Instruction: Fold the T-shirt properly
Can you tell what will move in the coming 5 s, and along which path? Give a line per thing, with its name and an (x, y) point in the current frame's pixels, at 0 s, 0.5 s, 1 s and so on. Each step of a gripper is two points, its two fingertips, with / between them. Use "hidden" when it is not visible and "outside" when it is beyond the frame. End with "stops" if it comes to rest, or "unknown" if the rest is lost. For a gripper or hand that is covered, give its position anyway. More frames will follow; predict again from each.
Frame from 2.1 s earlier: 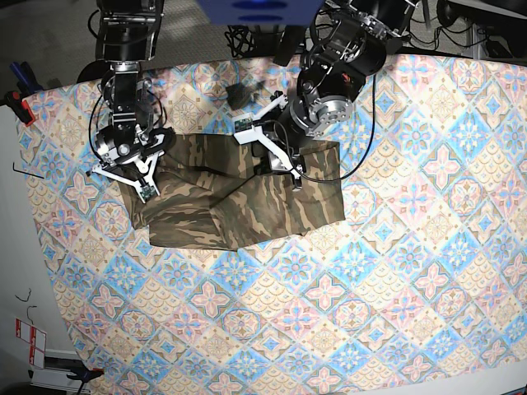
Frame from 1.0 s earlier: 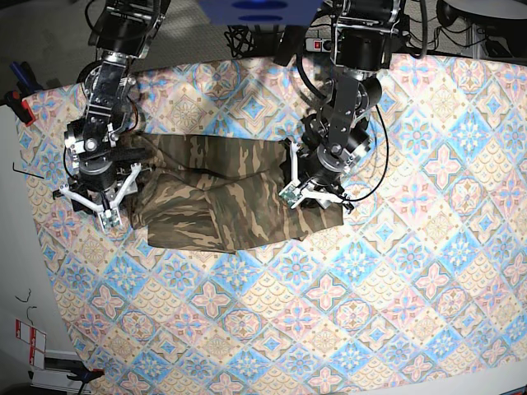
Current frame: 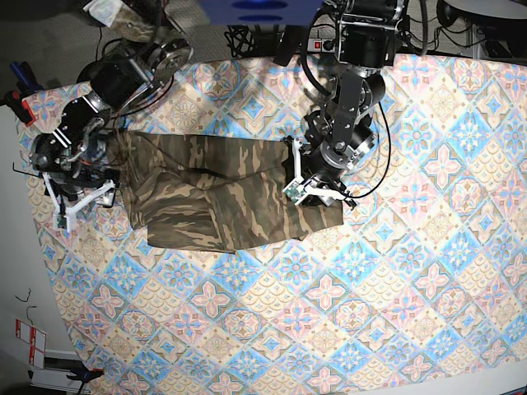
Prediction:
camouflage T-shirt: (235, 190) (235, 190) (235, 191) (236, 191) (238, 192) (240, 192) (242, 194) (249, 197) (262, 200) (275, 195) (287, 179)
left gripper: (89, 188)/(109, 202) (114, 171)/(128, 163) (143, 173)/(152, 163) (169, 180)/(174, 172) (178, 185)/(182, 177) (187, 189)/(191, 183) (190, 196)/(193, 190) (200, 202)/(203, 196) (237, 200)/(238, 195) (276, 184)/(277, 178) (311, 160)/(312, 153)
right gripper: (313, 199)/(319, 202) (310, 201)/(316, 204) (310, 201)/(315, 204) (310, 201)/(315, 204) (310, 201)/(315, 204) (310, 201)/(315, 204) (306, 199)/(311, 203) (296, 186)/(301, 190) (294, 168)/(300, 172) (342, 172)/(349, 175) (420, 185)/(429, 187)

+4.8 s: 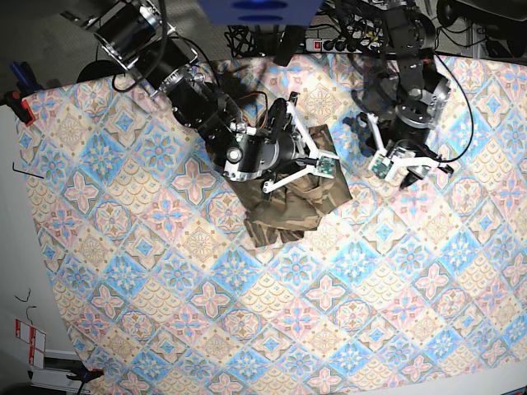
camouflage T-shirt: (286, 183) (290, 174) (289, 189) (290, 193) (292, 195) (295, 195) (298, 195) (295, 199) (295, 201) (294, 206) (297, 213)
left gripper: (303, 160)/(303, 153) (323, 160)/(324, 153) (335, 182)/(338, 173) (308, 216)/(315, 209) (287, 193)/(292, 187) (283, 192)/(288, 186) (292, 205)/(296, 200) (286, 221)/(292, 216) (284, 229)/(290, 224) (262, 228)/(268, 223) (229, 215)/(234, 212)
right gripper: (401, 183)/(409, 184) (449, 188)/(459, 190) (438, 180)/(449, 181) (431, 171)/(441, 173) (414, 176)/(424, 178) (390, 176)/(400, 178) (361, 171)/(371, 175) (346, 161)/(356, 166) (338, 146)/(349, 151) (304, 146)/(312, 152) (283, 153)/(288, 158)

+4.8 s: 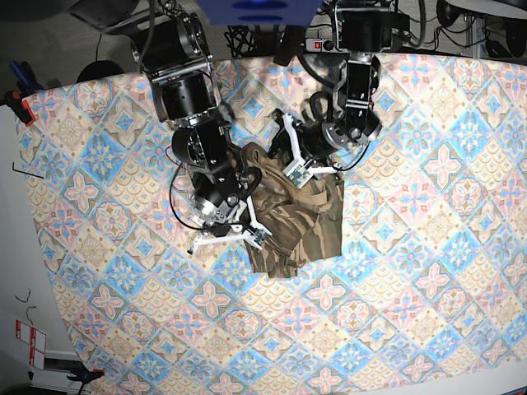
camouflage T-shirt: (292, 210) (305, 217) (318, 224) (338, 227) (355, 223) (360, 219) stops
left gripper: (240, 224)/(245, 220) (212, 203)/(218, 200) (184, 182)/(190, 180) (172, 160)/(178, 159) (176, 142)/(182, 141) (171, 125)/(177, 124) (162, 104)/(167, 104) (155, 79)/(161, 80) (166, 46)/(172, 47) (170, 24)/(176, 25) (166, 26)/(172, 28)
right gripper: (273, 152)/(278, 158) (298, 154)/(304, 159) (324, 156)/(331, 159) (362, 156)/(370, 158) (386, 155)/(417, 159) (417, 160)/(456, 164) (428, 138)/(450, 140) (415, 105)/(422, 105) outside outside outside

